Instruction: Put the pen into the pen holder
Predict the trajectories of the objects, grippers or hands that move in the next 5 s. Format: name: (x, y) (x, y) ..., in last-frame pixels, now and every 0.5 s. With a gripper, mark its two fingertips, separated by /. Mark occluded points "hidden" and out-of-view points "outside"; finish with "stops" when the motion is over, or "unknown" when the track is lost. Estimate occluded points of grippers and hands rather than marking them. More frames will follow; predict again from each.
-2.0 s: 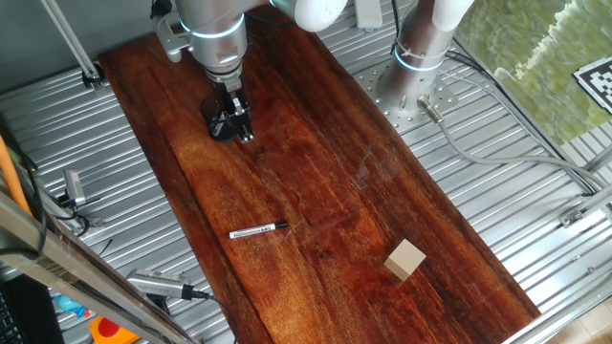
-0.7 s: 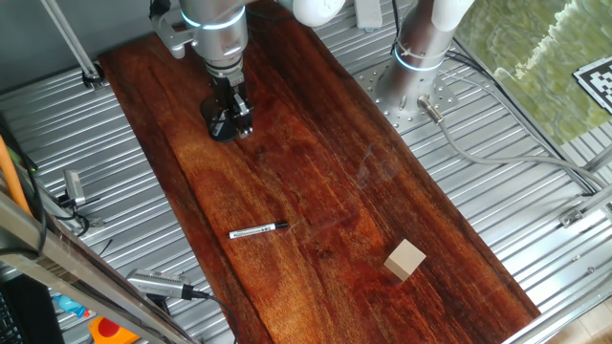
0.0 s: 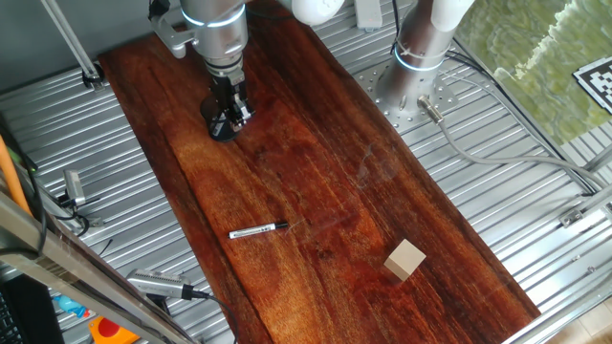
gripper: (237, 128)/(236, 126) (237, 127)/(237, 127) (237, 127)/(236, 127) (236, 132)/(232, 126) (225, 146)/(221, 140) (221, 159)/(217, 153) (220, 177)/(216, 171) (216, 193)/(212, 187) (216, 198)/(212, 192) stops

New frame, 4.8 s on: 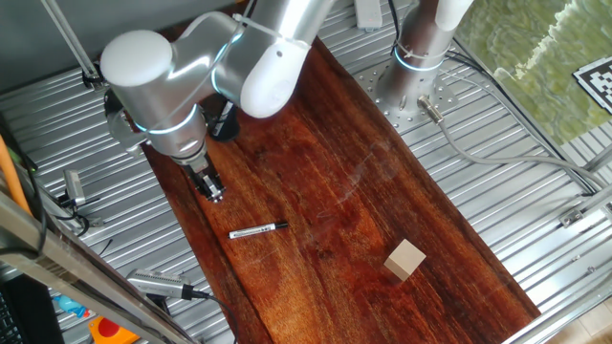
gripper: (216, 198)/(212, 192) (213, 196)/(213, 196) (214, 195)/(214, 195) (216, 195)/(216, 195) (242, 200)/(240, 199) (262, 225)/(257, 219) (267, 236)/(263, 231) (266, 237)/(262, 231) (264, 233)/(261, 227) stops

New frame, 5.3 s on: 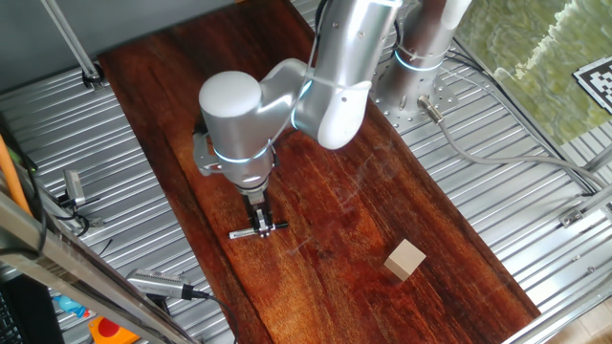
white marker with black cap: (258, 229) (258, 232) (258, 235) (257, 233) (252, 216) (252, 185) (255, 152) (253, 140) (252, 135) stops
gripper: (264, 233)/(262, 227) (265, 234)/(263, 228) (266, 235)/(264, 230) (264, 230)/(261, 226) (260, 210)/(257, 207) (259, 180)/(256, 177) (263, 144)/(259, 142) (260, 128)/(257, 127) stops

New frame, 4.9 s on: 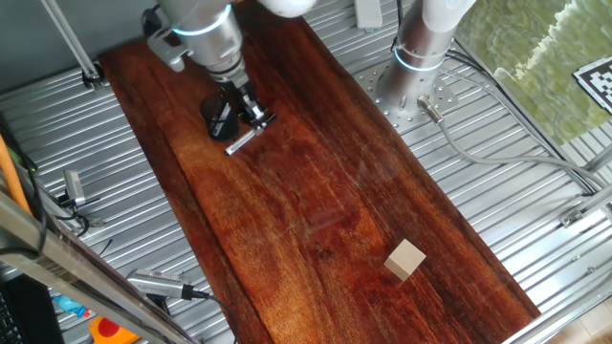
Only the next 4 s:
white marker with black cap: (251, 135) (249, 123) (246, 109) (241, 97) (235, 92) (230, 91) (225, 93) (221, 99) (218, 103)
gripper: (258, 130)/(255, 128) (258, 129)/(255, 127) (255, 111)/(252, 108) (248, 90)/(246, 88) (241, 85)/(238, 83) (233, 84)/(231, 83) (230, 89)/(228, 87) (224, 92)/(220, 90) (220, 89)/(213, 85)

